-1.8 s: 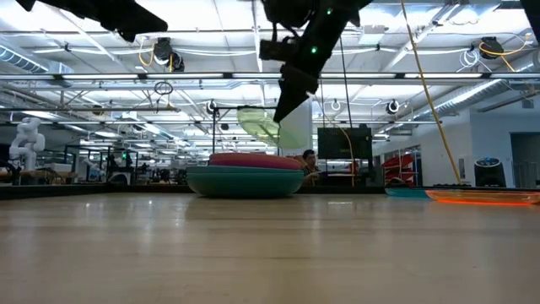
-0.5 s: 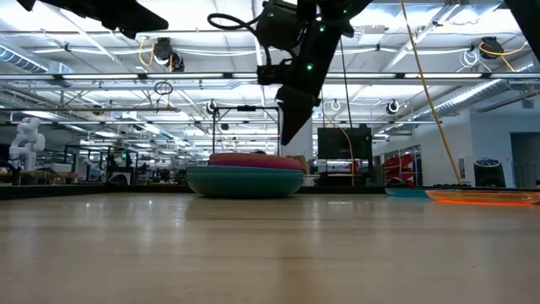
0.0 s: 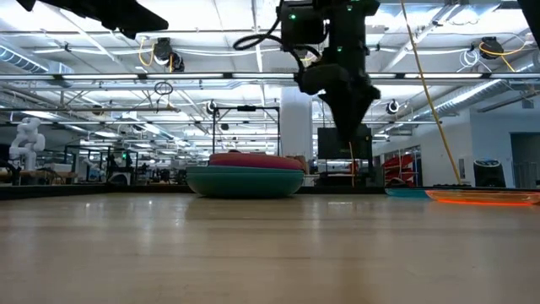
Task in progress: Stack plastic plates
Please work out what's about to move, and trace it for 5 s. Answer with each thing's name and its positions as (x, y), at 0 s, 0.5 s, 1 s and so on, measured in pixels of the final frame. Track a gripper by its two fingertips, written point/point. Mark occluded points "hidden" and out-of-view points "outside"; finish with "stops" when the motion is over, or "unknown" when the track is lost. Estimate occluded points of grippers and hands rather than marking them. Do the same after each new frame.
translucent orange plate: (484, 197) (484, 197) (484, 197) (484, 197) (484, 197) (484, 197) (482, 196) (480, 196) (417, 168) (329, 131) (280, 134)
robot's right gripper: (344, 141)/(349, 142) (377, 137)/(381, 134) (382, 146)/(384, 143) (458, 171)/(464, 168) (448, 182)/(456, 181) (443, 189)/(451, 186) (449, 198)/(453, 196) (454, 197)/(455, 197) (406, 159)/(406, 159) (329, 113)/(329, 113) (281, 122)/(281, 122)

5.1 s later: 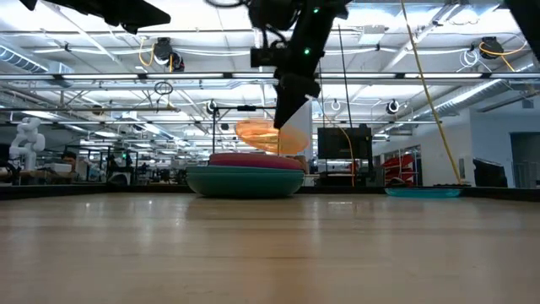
translucent blue plate: (423, 193) (423, 193) (423, 193) (423, 193) (423, 193) (423, 193) (423, 193) (423, 193) (423, 193) (399, 181) (338, 157)
robot's right gripper: (278, 127)/(278, 127) (276, 140)/(276, 140) (269, 138)/(268, 136) (295, 131)/(297, 129) (347, 143)/(349, 142) (397, 179)/(402, 177) (391, 187)/(397, 185) (397, 197)/(402, 194) (399, 196)/(401, 195) (390, 187)/(390, 187) (323, 138)/(323, 138)

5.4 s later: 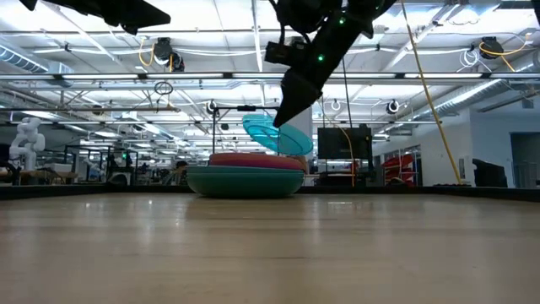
translucent blue plate: (278, 135) (273, 139) (267, 153) hidden hidden hidden hidden hidden hidden hidden hidden
robot's left gripper: (169, 19)/(168, 18) (169, 20)/(168, 19) (169, 20)/(168, 19) (169, 21)/(168, 20) (167, 23)/(166, 21) (160, 46)/(158, 43) (128, 23)/(125, 21) (120, 38)/(118, 36) (130, 63)/(127, 61) (135, 80)/(134, 78) (135, 79)/(134, 78)
robot's right gripper: (276, 125)/(276, 125) (273, 131)/(273, 131) (273, 132)/(274, 130) (264, 131)/(265, 131) (305, 113)/(305, 113) (354, 95)/(353, 95) (383, 84)/(382, 85) (402, 87)/(401, 87) (408, 101)/(407, 102) (409, 110)/(408, 111) (409, 110)/(408, 111)

